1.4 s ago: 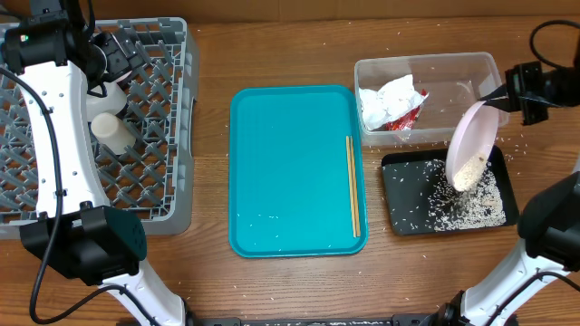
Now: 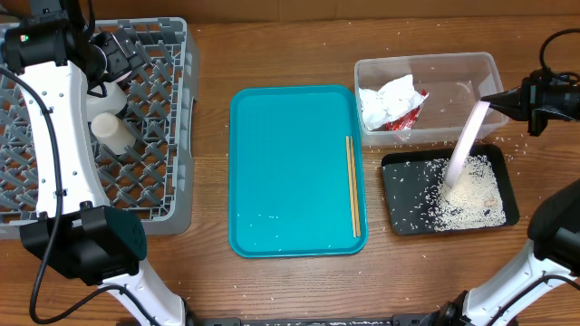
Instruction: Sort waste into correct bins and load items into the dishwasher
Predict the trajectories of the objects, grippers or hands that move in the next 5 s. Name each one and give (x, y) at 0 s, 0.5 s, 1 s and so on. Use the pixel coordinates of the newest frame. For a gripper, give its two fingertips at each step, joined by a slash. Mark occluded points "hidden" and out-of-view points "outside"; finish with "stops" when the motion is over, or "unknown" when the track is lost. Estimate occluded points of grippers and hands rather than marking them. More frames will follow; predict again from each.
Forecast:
pink plate: (466, 145) (476, 145) (486, 144) (441, 121) (359, 84) (277, 46) (223, 37) (186, 54) (170, 75) (164, 92) (158, 109)
robot's left gripper: (89, 86)/(132, 60) (89, 86)/(132, 60) (89, 86)/(132, 60) (89, 86)/(132, 60) (89, 86)/(132, 60) (89, 86)/(132, 60) (89, 86)/(132, 60) (67, 106)/(106, 74) outside/(21, 120) outside/(22, 124) outside/(23, 125)
robot's right gripper: (481, 102)/(481, 102) (492, 93)/(492, 93) (505, 101)/(505, 101) (516, 103)/(516, 103) (491, 49)/(491, 49) (286, 10)/(286, 10) (228, 17)/(228, 17) (179, 49)/(179, 49) (176, 62)/(176, 62) (161, 86)/(164, 87) (150, 73)/(173, 77)

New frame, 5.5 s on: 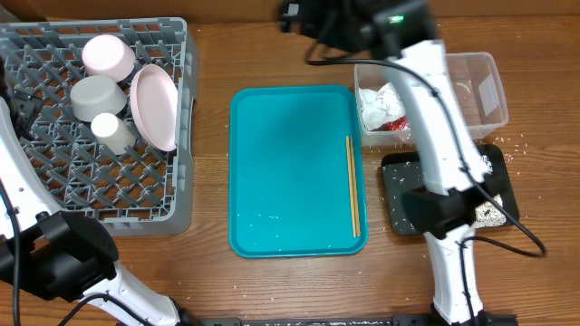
wooden chopstick: (351, 187) (351, 187) (351, 187) (351, 187) (351, 187) (351, 187) (351, 187) (351, 187) (351, 187) (343, 189) (320, 168)
robot's left gripper: outside/(24, 124) (11, 163)/(33, 117) (54, 127)/(78, 83) (150, 60)/(185, 42) (268, 85)/(312, 86) (318, 135)/(348, 132) (329, 156)/(353, 154) (326, 158)/(349, 156) (328, 155)/(351, 153) (333, 157)/(339, 156) (324, 137)/(324, 137)
robot's right gripper: (287, 19)/(331, 32) (331, 67)/(368, 68) (342, 75)/(392, 75) (470, 17)/(517, 42) (517, 20)/(563, 51) stops

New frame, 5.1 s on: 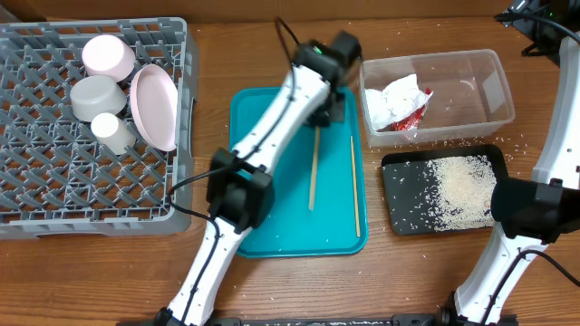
wooden chopstick: (315, 162) hidden hidden hidden (137, 73) (165, 63) stops
robot's left gripper: (316, 121)/(316, 121) (218, 43)/(218, 43) outside (92, 14)/(92, 14) (92, 30)/(131, 24) (108, 22)/(143, 13) (273, 83)/(299, 78) (341, 146)/(359, 147) (335, 154)/(350, 154) (332, 156)/(345, 155) (343, 149)/(358, 148)

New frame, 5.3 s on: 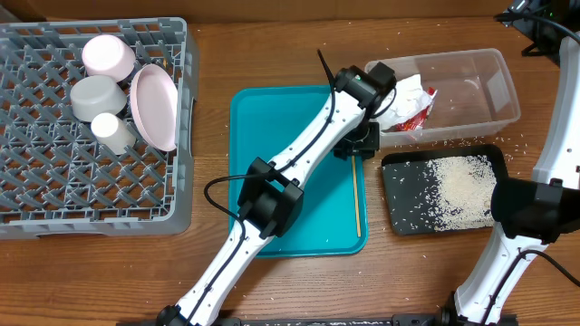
wooden chopstick: (355, 187) (355, 187) (355, 187) (339, 181) (294, 125) hidden hidden (151, 60) (151, 60) hidden hidden
robot's left gripper: (347, 157)/(363, 157) (342, 158)/(357, 158) (343, 155)/(356, 156) (344, 159)/(344, 159) (278, 65)/(278, 65) outside (89, 9)/(89, 9) (110, 41)/(132, 36) (115, 77)/(152, 66) (167, 119)/(210, 114) (138, 216)/(196, 196)

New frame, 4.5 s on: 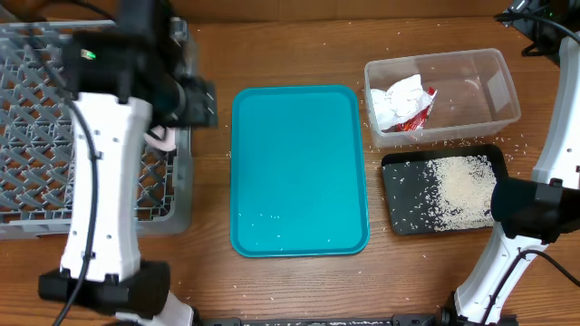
robot's left gripper: (169, 125)/(214, 120) (137, 219)/(195, 198) (142, 205)/(201, 202) (153, 169)/(206, 177) (155, 180)/(207, 187) (162, 187)/(212, 195) stops
robot's right gripper: (517, 20)/(562, 51) (517, 20)/(562, 51) (517, 20)/(562, 51) (517, 20)/(562, 51) (517, 20)/(562, 51) (517, 20)/(562, 51) (517, 20)/(562, 51) (517, 20)/(562, 51) (522, 15)/(568, 46) outside (494, 18)/(542, 49)

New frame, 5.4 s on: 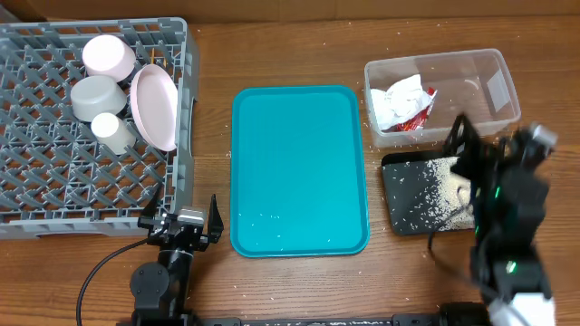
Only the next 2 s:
robot's right gripper: (459, 119)/(501, 140) (445, 169)/(487, 179) (435, 179)/(479, 185) (430, 181)/(477, 183) (430, 181)/(477, 183)

